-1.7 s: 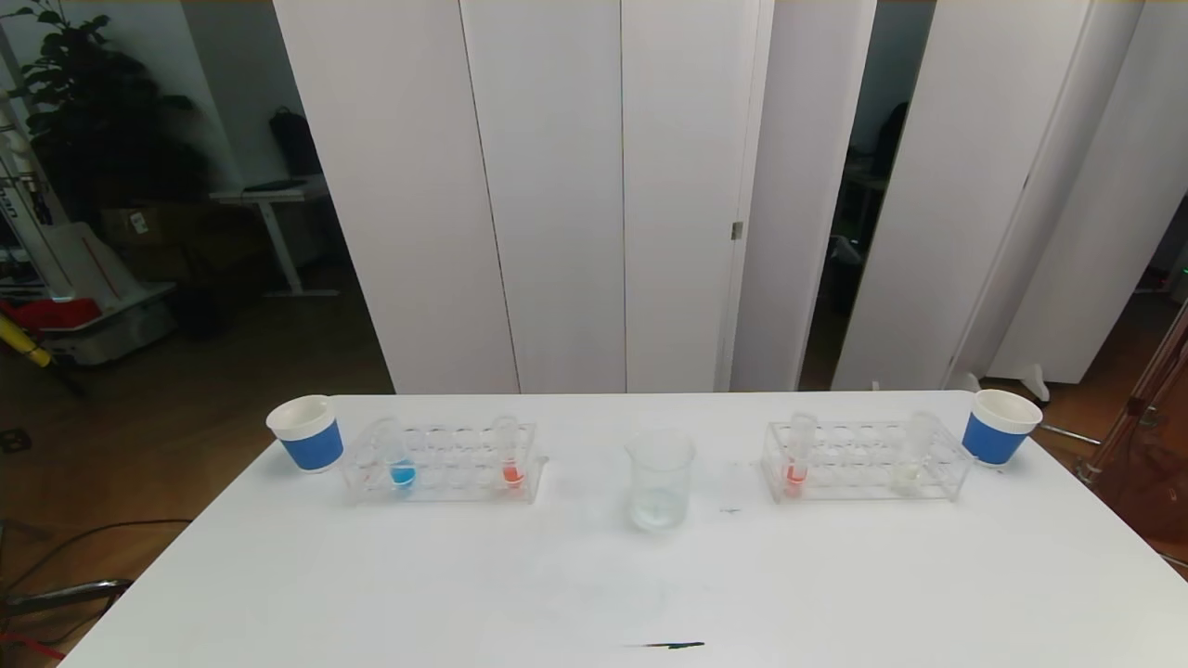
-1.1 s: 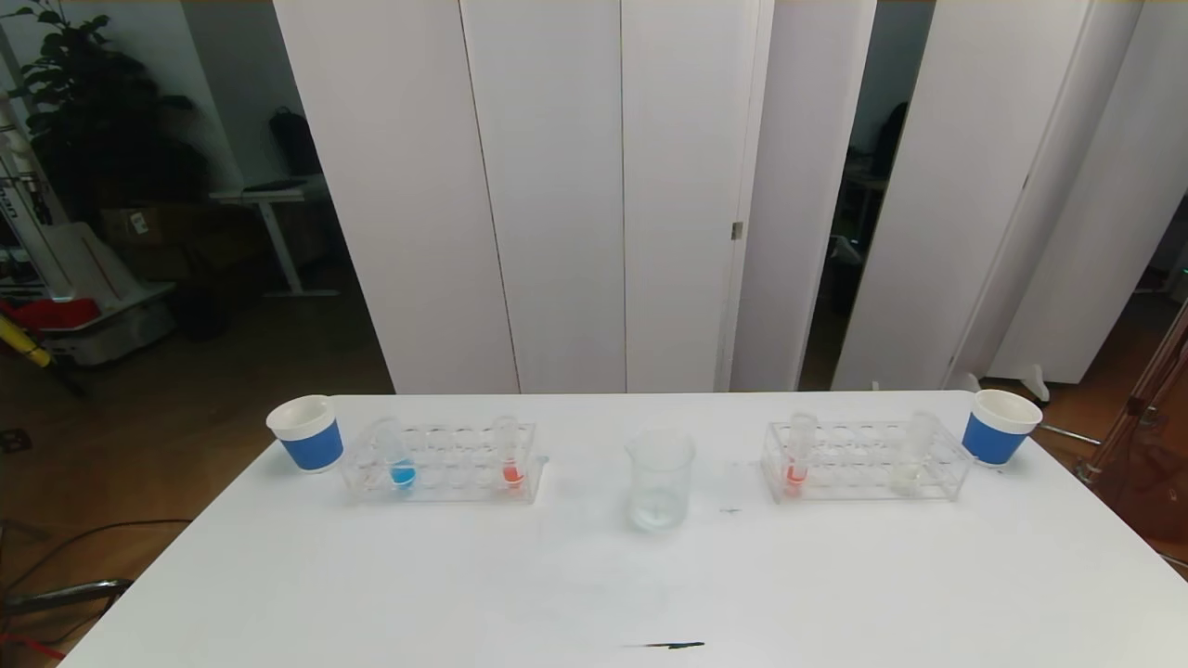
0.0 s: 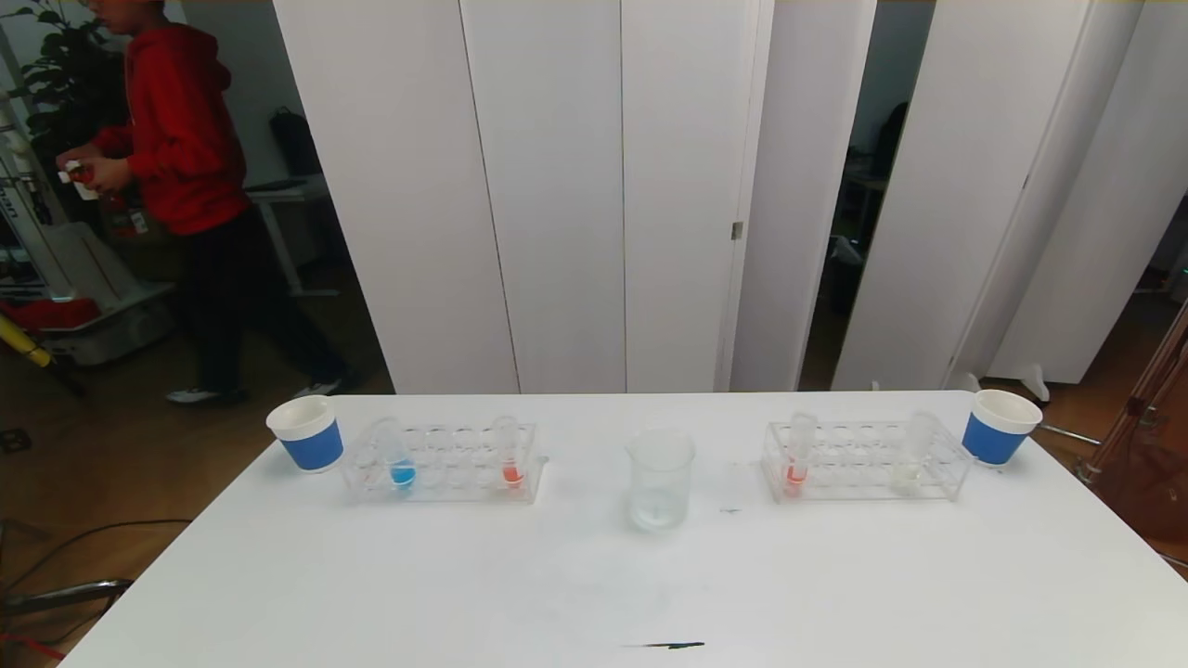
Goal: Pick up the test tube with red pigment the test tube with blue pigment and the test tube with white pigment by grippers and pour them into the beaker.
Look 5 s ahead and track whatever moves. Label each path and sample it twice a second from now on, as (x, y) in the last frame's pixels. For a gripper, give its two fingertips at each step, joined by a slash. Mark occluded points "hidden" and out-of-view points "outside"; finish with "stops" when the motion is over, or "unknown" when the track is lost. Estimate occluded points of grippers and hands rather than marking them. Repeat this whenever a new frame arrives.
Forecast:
right gripper: outside outside outside outside (1025, 318)/(1034, 317) (898, 396)/(932, 395) (831, 454)/(919, 450) (790, 446)/(870, 443) (765, 434)/(837, 432) (763, 429)/(831, 427) (770, 426)/(826, 426)

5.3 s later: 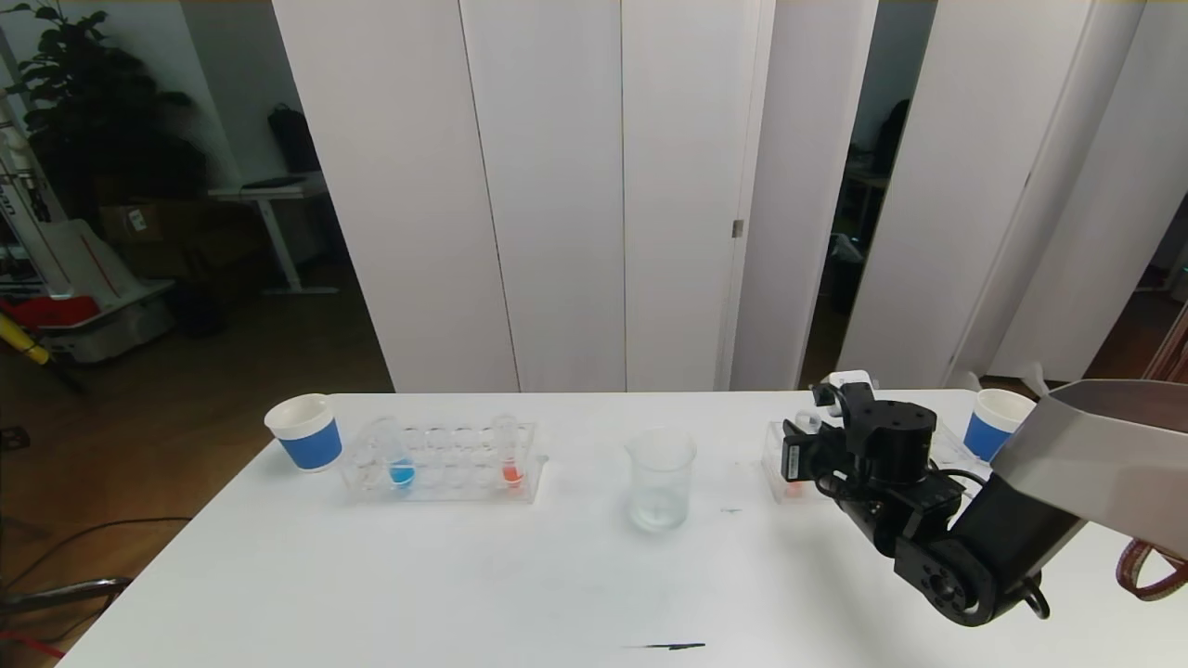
test tube with red pigment: (798, 456) (800, 455) (800, 453) (790, 395) (780, 337) (762, 298) (712, 333) (691, 349) (693, 339) (687, 335) (683, 335)
right gripper: (785, 425)/(817, 425) (785, 425)/(815, 425) (785, 423)/(815, 423) (775, 365)/(804, 364) (764, 306)/(794, 305) (743, 267)/(774, 265) (687, 313)/(720, 302) (665, 346)/(689, 321) (667, 347)/(678, 316) (661, 346)/(667, 315) (660, 349)/(664, 320)

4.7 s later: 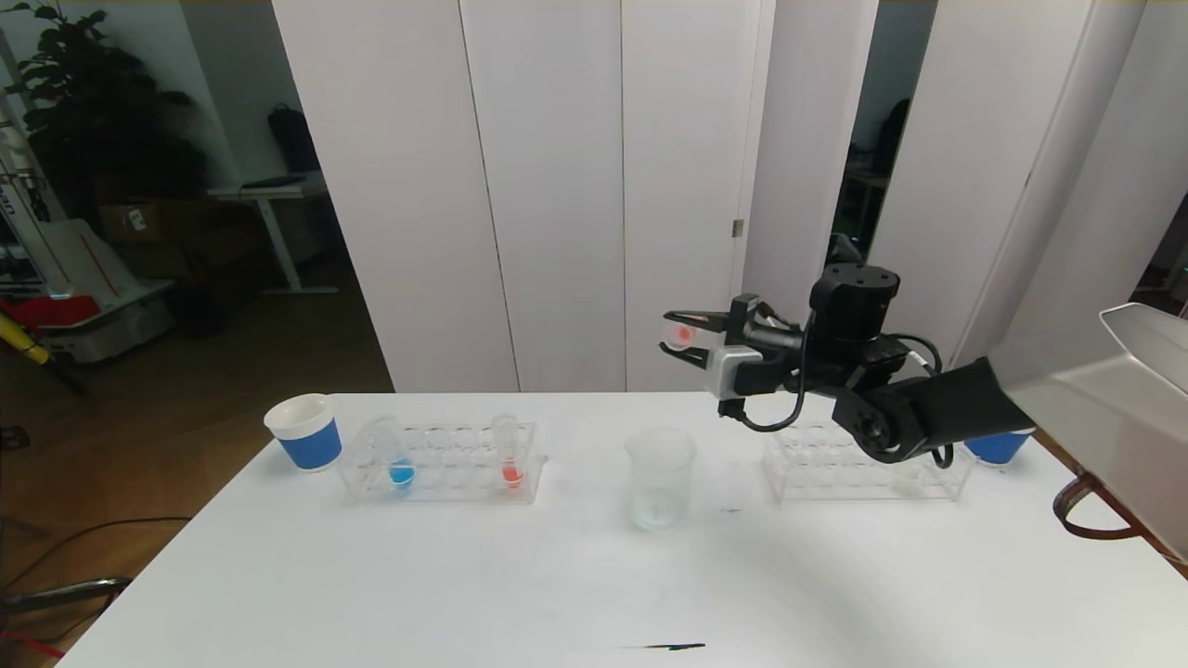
test tube with red pigment: (683, 334) (683, 336) (679, 332) (674, 328) (668, 323) (665, 322) (669, 311) (696, 275) (723, 262) (736, 301) (752, 327)
right gripper: (659, 345)/(665, 315) (661, 352)/(663, 324) (657, 350)/(658, 324) (652, 347)/(652, 322) (647, 343)/(646, 319) (644, 343)/(644, 319) (647, 331)/(647, 306) (671, 294)/(679, 266) (700, 279)/(718, 255) (714, 297)/(740, 284) (731, 307)/(763, 304)

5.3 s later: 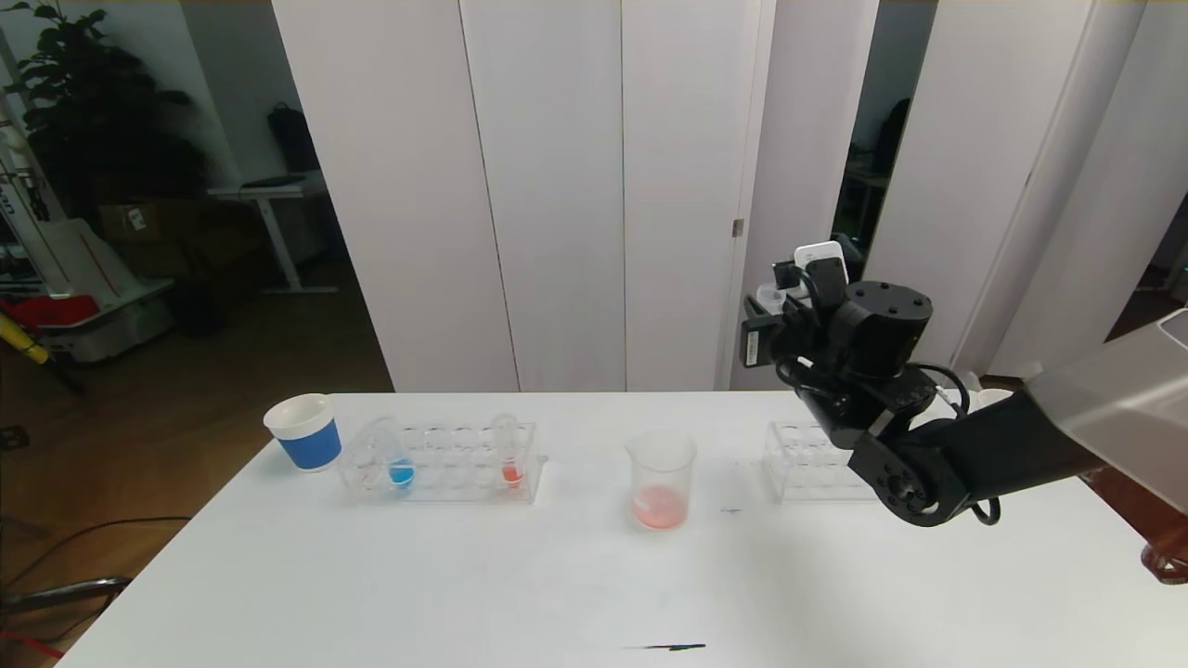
test tube with red pigment: (769, 323) (883, 261) (1036, 212) (1070, 253) (1052, 323) (1021, 391) (1007, 410) (1005, 416) (995, 417) stops
right gripper: (746, 301)/(780, 301) (865, 236)/(900, 236) (1028, 180)/(1066, 188) (1065, 222)/(1102, 232) (1045, 294)/(1078, 300) (1007, 361)/(1041, 364) (982, 380)/(1029, 380) (980, 378)/(1044, 377) (1008, 342)/(1078, 346) outside outside

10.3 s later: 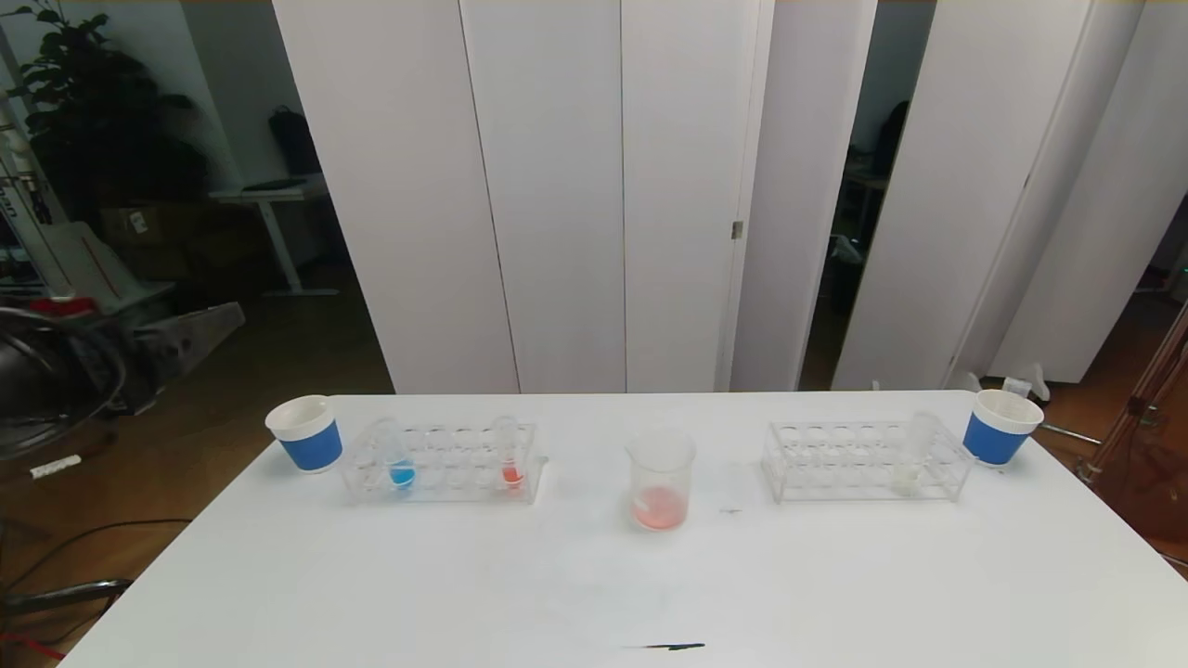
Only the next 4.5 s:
test tube with blue pigment: (393, 455) (393, 455) (393, 455) (393, 455) (393, 455) (393, 455) (393, 455) (393, 453) (389, 443) (379, 413)
left gripper: (230, 312)/(241, 314) (323, 388)/(344, 388) (323, 445)/(395, 447) (350, 445)/(422, 445) (359, 435)/(428, 434) (376, 436)/(412, 436) (378, 434)/(409, 434) (379, 434)/(408, 434) (374, 425)/(404, 425) (360, 396)/(391, 396)

